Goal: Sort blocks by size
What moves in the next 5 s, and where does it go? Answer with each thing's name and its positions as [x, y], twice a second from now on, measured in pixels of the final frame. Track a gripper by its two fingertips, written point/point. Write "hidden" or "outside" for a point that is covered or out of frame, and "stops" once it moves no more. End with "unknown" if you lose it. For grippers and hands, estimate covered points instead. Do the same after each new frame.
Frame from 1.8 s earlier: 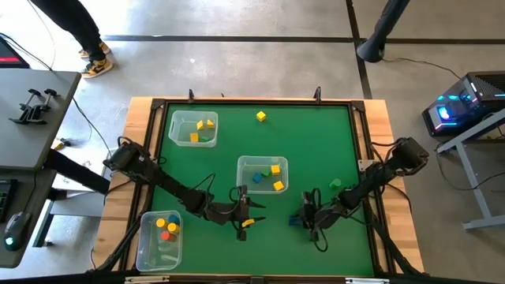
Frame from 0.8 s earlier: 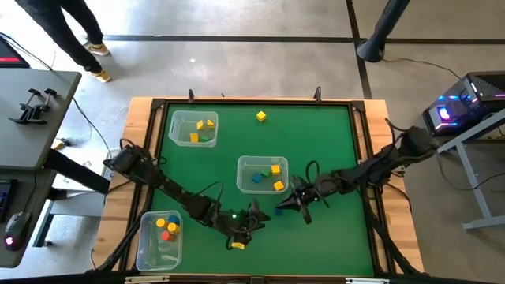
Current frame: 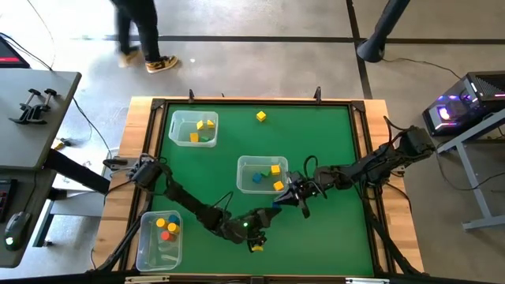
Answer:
blue triangular block: [276, 207] [276, 207] [245, 192] hidden hidden hidden hidden hidden [196, 132] stops
robot's left gripper: [282, 210]/[278, 209] [280, 211]/[280, 211] [256, 196]/[256, 196] [213, 150]/[213, 150] [199, 122]/[199, 122] [195, 124]/[199, 128] [202, 118]/[209, 125] [258, 116]/[264, 124] [257, 107]/[265, 116] [256, 110]/[265, 118] [259, 116]/[267, 124]
robot's right gripper: [274, 203]/[274, 203] [274, 203]/[274, 203] [283, 190]/[281, 183] [291, 206]/[290, 198] [296, 218]/[295, 210] [298, 222]/[297, 214] [297, 221]/[296, 214] [296, 220]/[294, 212] [292, 225]/[290, 218] [293, 231]/[291, 224] [292, 231]/[290, 224]

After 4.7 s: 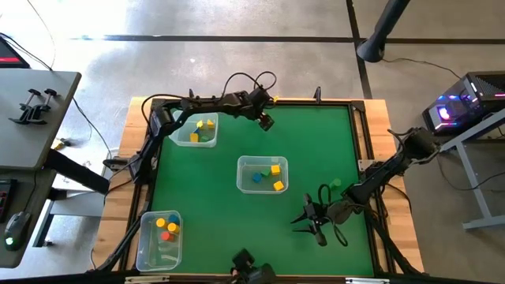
yellow cube: hidden [262, 116] [265, 119] hidden hidden [272, 184] [269, 182] stops
robot's left gripper: [258, 111]/[267, 119] [260, 116]/[267, 125] [264, 120]/[267, 125] [265, 113]/[267, 118] [273, 156]/[274, 162] [273, 181]/[276, 187] [266, 178]/[270, 185] [267, 172]/[272, 182] [271, 178]/[274, 189] stops
robot's right gripper: [293, 231]/[291, 224] [292, 231]/[290, 225] [292, 231]/[290, 225] [292, 231]/[290, 225] [296, 236]/[293, 229] [295, 233]/[293, 226] [295, 233]/[293, 226] [308, 215]/[308, 207] [315, 203]/[317, 196] [321, 195]/[323, 190] [329, 184]/[332, 179]

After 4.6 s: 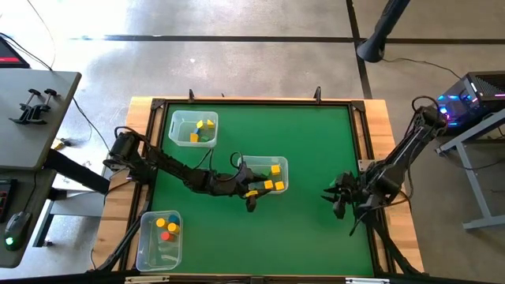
green cylinder: [335, 184] [335, 184] [335, 184] [335, 184] hidden [322, 189] [310, 196] [290, 209] [286, 211] [283, 214] [279, 216]
robot's left gripper: [268, 179]/[271, 189] [268, 179]/[271, 189] [268, 179]/[271, 189] [268, 179]/[271, 189] [268, 179]/[271, 189] [268, 179]/[271, 190] [271, 196]/[271, 209] [277, 212]/[274, 222] [280, 218]/[280, 223] [278, 215]/[281, 221] [276, 214]/[277, 219]
robot's right gripper: [322, 196]/[324, 191] [331, 182]/[335, 177] [340, 186]/[344, 180] [335, 185]/[342, 175] [335, 187]/[342, 177] [333, 187]/[336, 181] [308, 198]/[309, 192] [295, 212]/[293, 204] [286, 225]/[283, 216] [285, 224]/[282, 216] [284, 221]/[282, 212]

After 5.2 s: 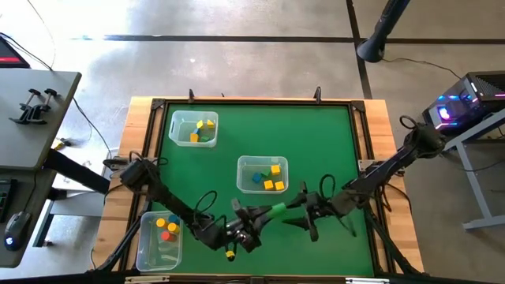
green cylinder: [276, 211] [263, 225] hidden hidden hidden hidden hidden hidden [156, 232] stops
robot's left gripper: [274, 210]/[276, 215] [259, 216]/[261, 222] [193, 225]/[195, 231] [151, 243]/[156, 248] [151, 235]/[155, 239] [152, 229]/[157, 234] [149, 231]/[157, 240] [193, 218]/[196, 228] [237, 184]/[235, 196] [227, 159]/[227, 171] [208, 151]/[208, 162]
robot's right gripper: [282, 221]/[280, 210] [279, 202]/[281, 189] [279, 204]/[280, 191] [280, 206]/[281, 192] [280, 206]/[281, 193] [281, 209]/[281, 195] [280, 209]/[281, 195] [299, 214]/[297, 200] [307, 216]/[304, 203] [314, 188]/[313, 175] [326, 182]/[322, 169]

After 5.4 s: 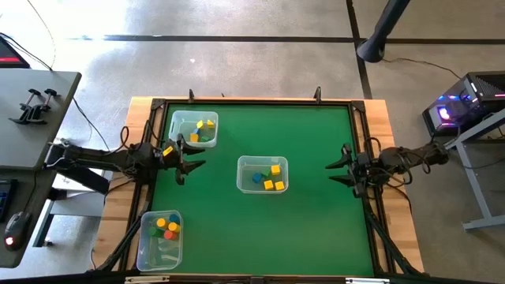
robot's right gripper: [328, 178]/[326, 169] [323, 170]/[322, 166] stops

